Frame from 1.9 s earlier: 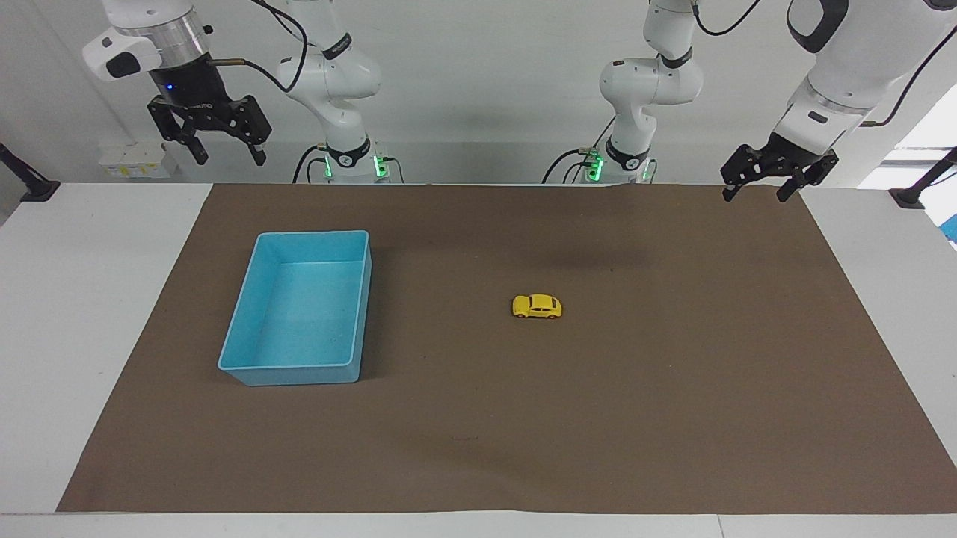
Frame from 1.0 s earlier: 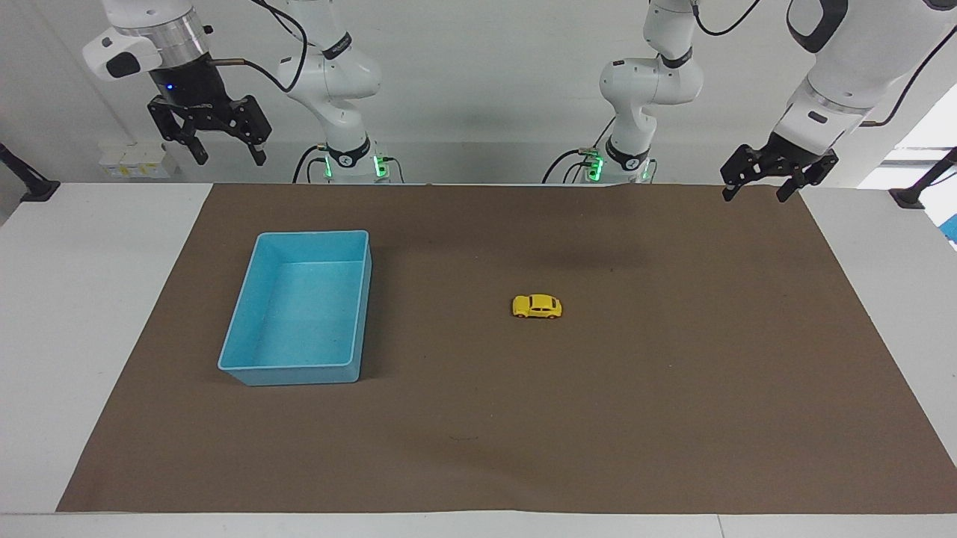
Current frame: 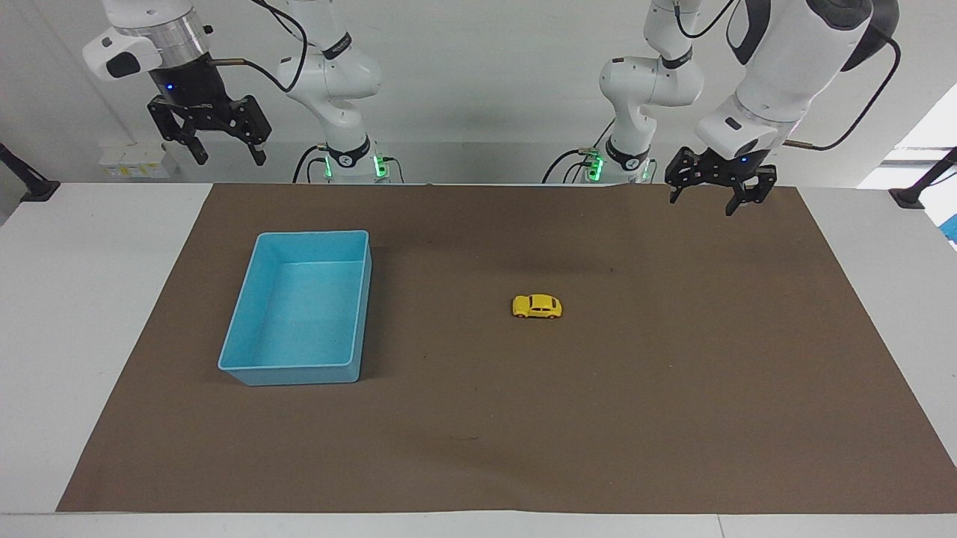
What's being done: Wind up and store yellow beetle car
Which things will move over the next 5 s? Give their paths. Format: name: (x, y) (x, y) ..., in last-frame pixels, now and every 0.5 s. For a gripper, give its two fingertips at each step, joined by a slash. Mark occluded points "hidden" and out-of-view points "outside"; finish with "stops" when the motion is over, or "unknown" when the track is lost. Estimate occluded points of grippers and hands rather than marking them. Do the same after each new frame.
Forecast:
robot's left gripper: (677, 200)/(729, 210) (642, 214)/(690, 233) (609, 233)/(649, 259) (571, 252)/(600, 283) (556, 271)/(572, 305) (539, 273)/(549, 307) (531, 284)/(538, 316) (533, 291)/(538, 315) (535, 297)/(538, 313) (538, 298)/(541, 314) (544, 299)/(548, 315)

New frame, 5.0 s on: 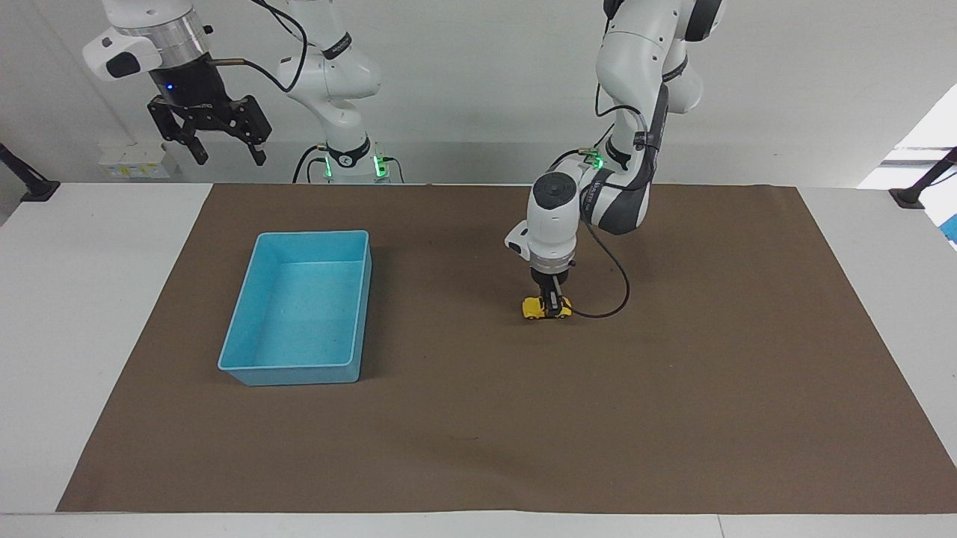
yellow beetle toy car: (547, 308) (551, 308) (571, 310) (586, 312) (604, 316) (618, 318) (597, 318) (497, 316) (417, 316) (390, 317) (390, 317)
robot's left gripper: (544, 299)/(548, 315) (552, 299)/(555, 315) (570, 302)/(573, 318) (588, 304)/(592, 321) (607, 308)/(612, 325) (617, 310)/(622, 327) (625, 303)/(636, 338) (666, 298)/(696, 331) (702, 291)/(753, 311) (716, 272)/(767, 275) (735, 225)/(785, 224)

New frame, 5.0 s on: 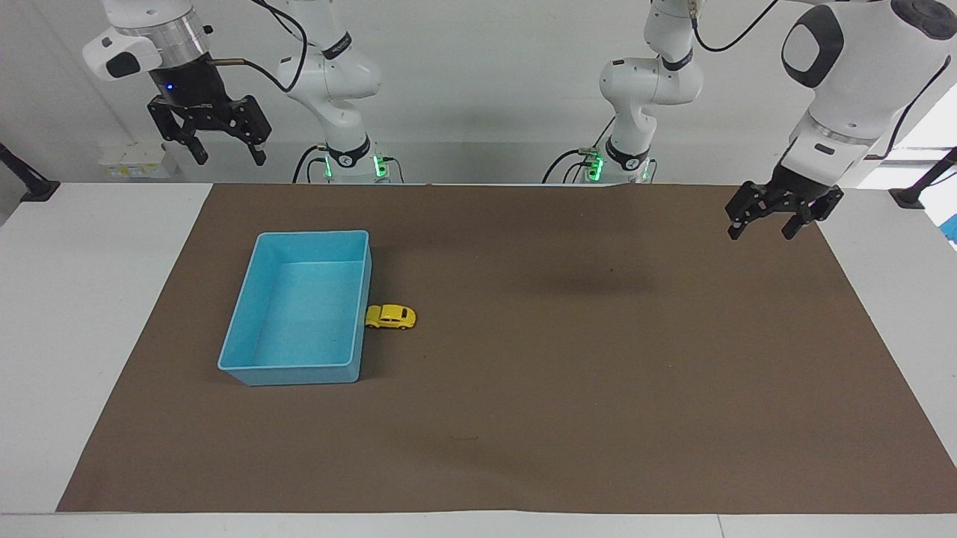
yellow beetle toy car: (390, 317) (390, 317) (390, 317) (390, 317) (390, 317) (390, 317) (390, 317) (390, 317) (393, 316) (401, 289) (322, 262)
robot's left gripper: (735, 226)/(785, 225) (734, 198)/(784, 197) stops
robot's right gripper: (204, 160)/(258, 161) (204, 160)/(258, 161) (204, 159)/(258, 160) (257, 154)/(311, 136) (321, 212)/(346, 177) (378, 274)/(392, 239) (383, 302)/(391, 268) (388, 327)/(393, 295) (389, 326)/(392, 309) (405, 299)/(409, 280) (306, 270)/(312, 250)

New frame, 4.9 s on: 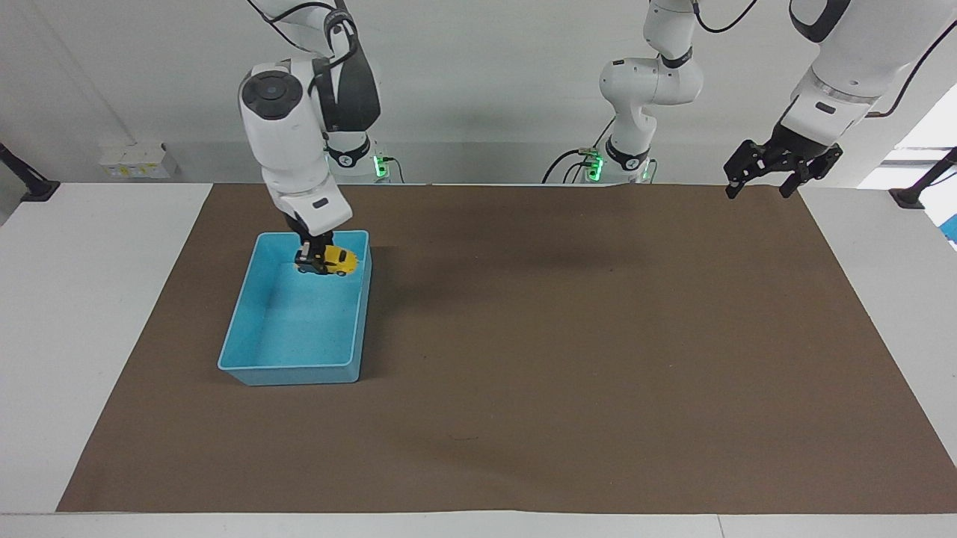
yellow beetle toy car: (327, 260) (294, 271) (306, 289) (316, 303) stops
robot's right gripper: (318, 271)/(324, 251) (290, 283)/(296, 265) (307, 306)/(311, 289) (314, 314)/(317, 298) (310, 321)/(316, 288) (289, 307)/(302, 270) (272, 276)/(304, 242) (277, 227)/(325, 208) (267, 225)/(320, 217) (240, 230)/(295, 225) (249, 230)/(304, 224)

